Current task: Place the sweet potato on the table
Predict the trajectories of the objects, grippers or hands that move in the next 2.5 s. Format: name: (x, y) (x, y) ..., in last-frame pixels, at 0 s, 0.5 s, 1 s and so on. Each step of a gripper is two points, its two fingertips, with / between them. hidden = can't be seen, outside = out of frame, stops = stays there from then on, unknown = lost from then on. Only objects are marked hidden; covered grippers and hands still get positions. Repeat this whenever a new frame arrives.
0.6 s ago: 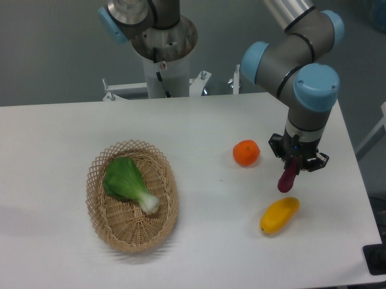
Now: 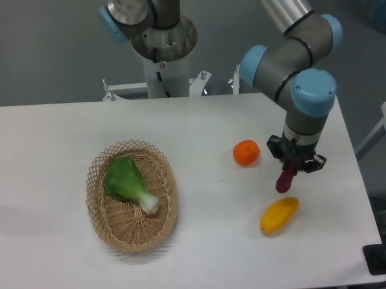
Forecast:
purple sweet potato: (287, 175) (258, 191) (221, 208) (211, 214) (213, 212) (215, 210)
gripper: (294, 171)/(287, 167) (266, 187)/(259, 184) (228, 203)/(222, 199) (218, 208)/(210, 204) (231, 211)/(201, 196) (251, 203)/(219, 190)

